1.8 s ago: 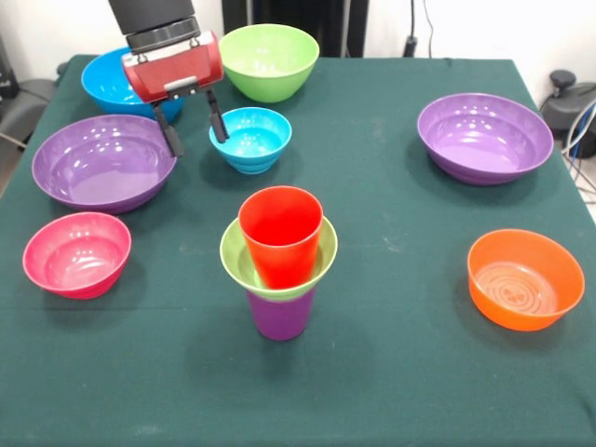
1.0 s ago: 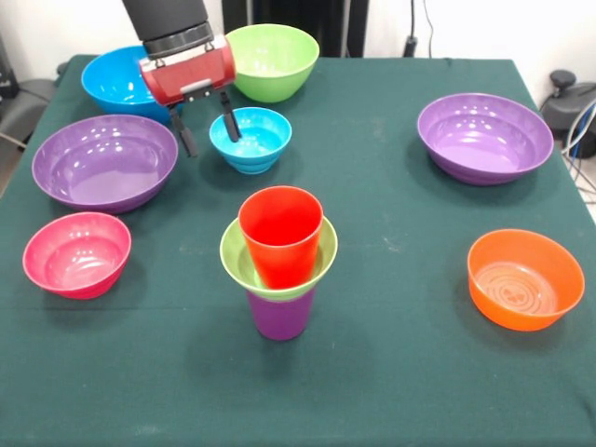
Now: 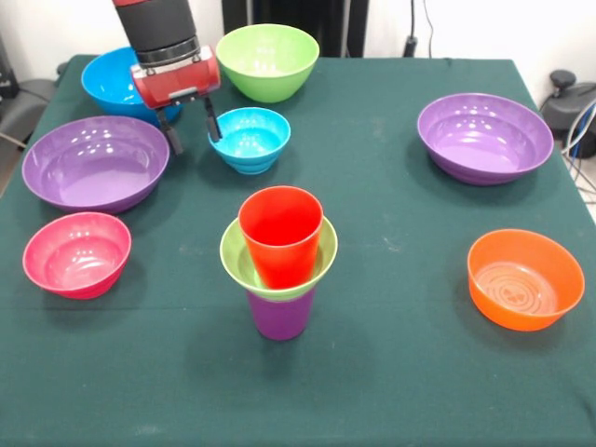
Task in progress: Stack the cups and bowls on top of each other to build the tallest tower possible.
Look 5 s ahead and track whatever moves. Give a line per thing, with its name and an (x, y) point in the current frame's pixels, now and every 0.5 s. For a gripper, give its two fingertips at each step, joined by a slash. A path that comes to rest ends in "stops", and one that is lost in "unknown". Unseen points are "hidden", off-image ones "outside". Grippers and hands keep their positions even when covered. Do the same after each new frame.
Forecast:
small light blue bowl: (250, 140) (245, 144) (248, 144) (260, 145) (262, 146) stops
gripper: (214, 139)/(185, 148) (221, 137)/(193, 146) (248, 133)/(221, 143) (260, 131)/(233, 141) (253, 129)/(225, 139) (255, 127)/(228, 137) (261, 127)/(234, 137) (261, 127)/(234, 137) (259, 129)/(232, 139) (255, 133)/(228, 143) (253, 138)/(224, 148)

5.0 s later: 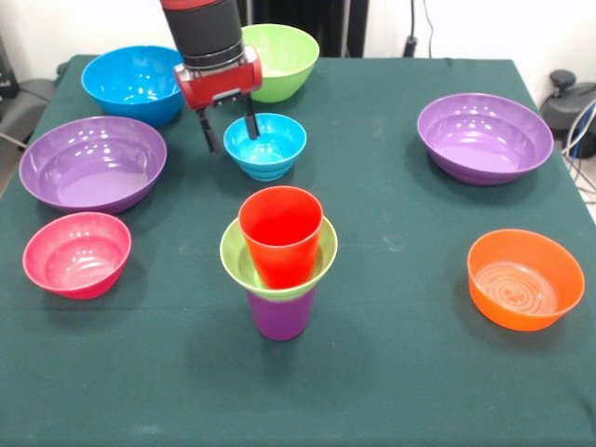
small light blue bowl: (265, 146) (265, 146) (257, 152) (252, 156) (250, 159) (263, 139) (294, 104) (357, 45) (430, 2) (461, 3) (473, 12)
gripper: (253, 138)/(225, 147) (246, 144)/(217, 153) (221, 156)/(221, 156) (217, 159)/(217, 159) (214, 153)/(214, 153) (223, 129)/(223, 129) (254, 86)/(254, 86) (319, 29)/(319, 29) outside outside (415, 8)/(415, 8)

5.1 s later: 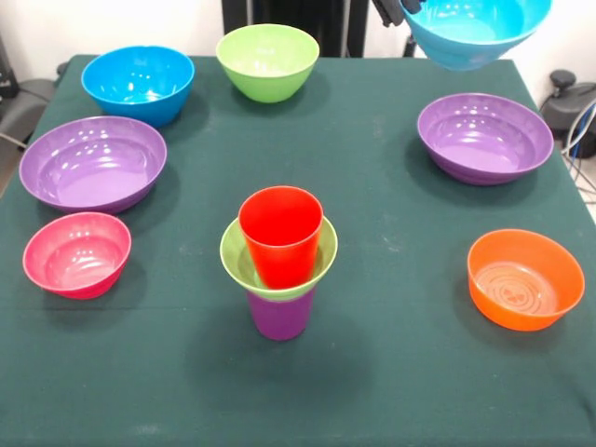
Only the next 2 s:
small light blue bowl: (475, 14) (481, 18) (443, 57) (368, 120) (337, 137)
gripper: (413, 8)/(413, 8) (409, 13)/(409, 13) (357, 70)/(357, 70) (282, 136)/(282, 136) (268, 137)/(268, 137)

